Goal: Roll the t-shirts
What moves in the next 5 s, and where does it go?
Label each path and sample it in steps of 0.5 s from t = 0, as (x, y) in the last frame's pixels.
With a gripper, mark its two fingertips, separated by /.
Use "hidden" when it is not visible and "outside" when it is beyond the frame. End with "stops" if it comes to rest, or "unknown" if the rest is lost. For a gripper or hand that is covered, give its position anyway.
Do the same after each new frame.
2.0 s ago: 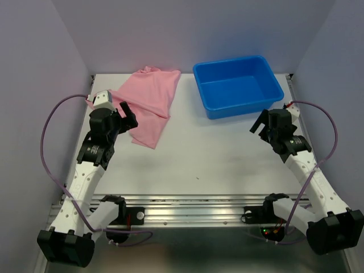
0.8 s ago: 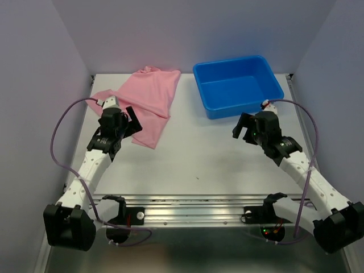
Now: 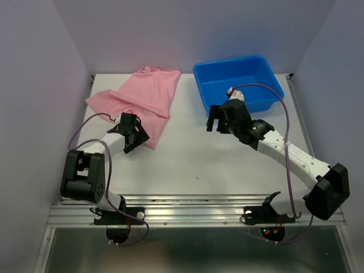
pink t-shirt: (142, 104) (142, 104) (142, 104) (142, 103) (142, 103) (142, 102) (142, 104) (140, 109) (140, 110) (141, 111) (142, 112)
blue plastic bin: (238, 87) (238, 87) (238, 87) (238, 87) (238, 87) (238, 87) (238, 87) (239, 87) (252, 88) (255, 88) (257, 88)
robot's left gripper: (133, 148)/(146, 139) (146, 137)/(146, 137) (140, 113)/(140, 113) (130, 135)/(145, 127) (133, 139)/(147, 132) (148, 129)/(148, 129) (142, 113)/(142, 113) (141, 125)/(141, 125) (141, 125)/(141, 125) (143, 125)/(143, 125) (135, 109)/(135, 109)
robot's right gripper: (208, 123)/(227, 124) (205, 128)/(224, 128) (209, 133)/(227, 135) (208, 133)/(227, 135) (208, 134)/(227, 136) (208, 135)/(227, 137) (192, 117)/(211, 117) (168, 96)/(186, 94) (194, 96)/(211, 95) (192, 102)/(209, 101) (166, 132)/(182, 128)

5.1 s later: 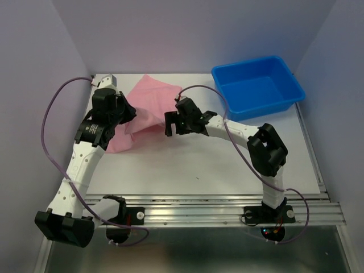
pink t-shirt: (142, 113) (140, 116) (142, 120) (149, 121) (158, 114) (158, 122) (158, 127) (154, 127) stops
robot's left gripper: (134, 109)/(134, 109) (132, 107)/(132, 107) (133, 108)/(133, 108) (125, 91)/(125, 91) (103, 73)/(103, 73) (117, 77)/(117, 77) (126, 79)/(132, 77) (120, 112)/(136, 106) (121, 156)/(135, 145) (130, 153)/(131, 153) (130, 148)/(130, 148)
robot's right gripper: (166, 132)/(183, 130) (160, 130)/(176, 124) (167, 119)/(167, 119) (175, 101)/(175, 101) (181, 108)/(181, 108) (186, 118)/(186, 118) (184, 104)/(199, 99) (184, 139)/(199, 134) (186, 153)/(202, 149) (187, 152)/(204, 147) (182, 145)/(192, 142)

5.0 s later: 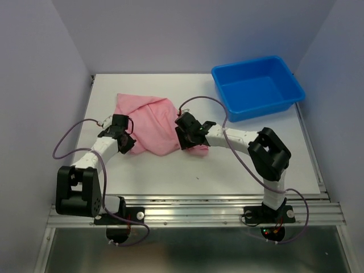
pink t-shirt: (155, 126) (158, 128) (162, 129) stops
robot's left gripper: (130, 147)/(130, 147) (127, 142)/(127, 142) (127, 138)/(127, 138) stops
robot's right gripper: (183, 145)/(190, 142) (189, 126)/(189, 126) (192, 102)/(205, 101) (198, 105)/(212, 103) (207, 119)/(220, 117) (218, 127)/(233, 125) (217, 110)/(231, 109) (210, 116)/(225, 114) (182, 141)/(196, 135) (182, 133)/(193, 128) (188, 124)/(188, 124)

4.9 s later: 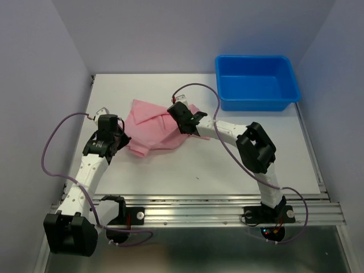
pink t-shirt: (163, 128) (164, 126) (165, 125) (163, 123) (163, 123) (159, 117) (175, 114) (176, 135) (176, 135) (177, 131) (180, 123)
robot's left gripper: (126, 139)/(126, 139) (127, 141)/(127, 141) (125, 140)/(125, 140) (115, 129)/(115, 129) (116, 125)/(116, 125) (114, 112)/(114, 112) (114, 111)/(114, 111) (116, 135)/(127, 127) (131, 139)/(131, 139) (135, 132)/(135, 132) (142, 119)/(142, 119)
robot's right gripper: (187, 126)/(187, 126) (188, 97)/(188, 97) (187, 97)/(199, 94) (194, 127)/(209, 126) (196, 138)/(204, 138) (205, 115)/(205, 115) (225, 119)/(225, 119) (226, 141)/(243, 143) (221, 148)/(221, 148) (220, 143)/(220, 143) (225, 129)/(225, 129)

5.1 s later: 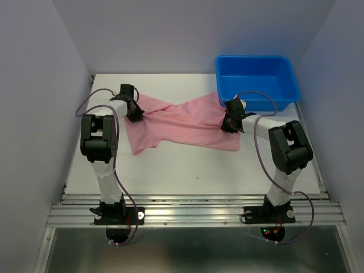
pink t-shirt: (181, 122) (182, 124) (182, 124) (182, 124) (182, 125) (181, 125) (181, 126) (177, 121) (157, 105) (145, 103) (131, 109)
robot's left gripper: (141, 119)/(141, 119) (126, 136)/(136, 129) (128, 156)/(139, 146) (138, 146)/(138, 146) (136, 141)/(136, 141) (135, 143)/(135, 143) (135, 141)/(135, 141) (133, 125)/(133, 125) (105, 64)/(105, 64) (84, 54)/(84, 54) (28, 51)/(28, 51)
robot's right gripper: (225, 129)/(225, 129) (221, 135)/(237, 139) (222, 138)/(239, 144) (223, 144)/(239, 152) (225, 147)/(240, 155) (227, 152)/(237, 162) (227, 150)/(229, 152) (228, 135)/(228, 135) (223, 97)/(223, 97) (221, 97)/(221, 97) (240, 92)/(240, 92)

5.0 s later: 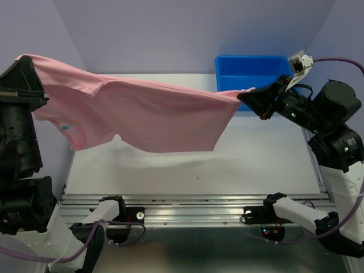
pink t-shirt: (131, 109) (144, 142) (167, 163) (173, 155) (176, 146) (177, 149) (176, 154) (177, 157) stops
robot's left gripper: (28, 51)/(28, 51) (39, 65)/(39, 65) (112, 97)/(112, 97) (129, 93)/(129, 93) (137, 82)/(137, 82) (138, 104)/(138, 104) (134, 121)/(134, 121) (135, 131)/(135, 131) (133, 133)/(133, 133) (132, 130)/(132, 130) (125, 135)/(136, 127)
robot's right gripper: (240, 92)/(240, 92) (253, 107)/(253, 107) (227, 125)/(227, 125) (227, 126)/(227, 126) (231, 116)/(231, 116) (232, 126)/(232, 126) (230, 143)/(230, 143) (229, 151)/(229, 151) (228, 154)/(228, 154) (229, 155)/(229, 155) (227, 158)/(238, 164)

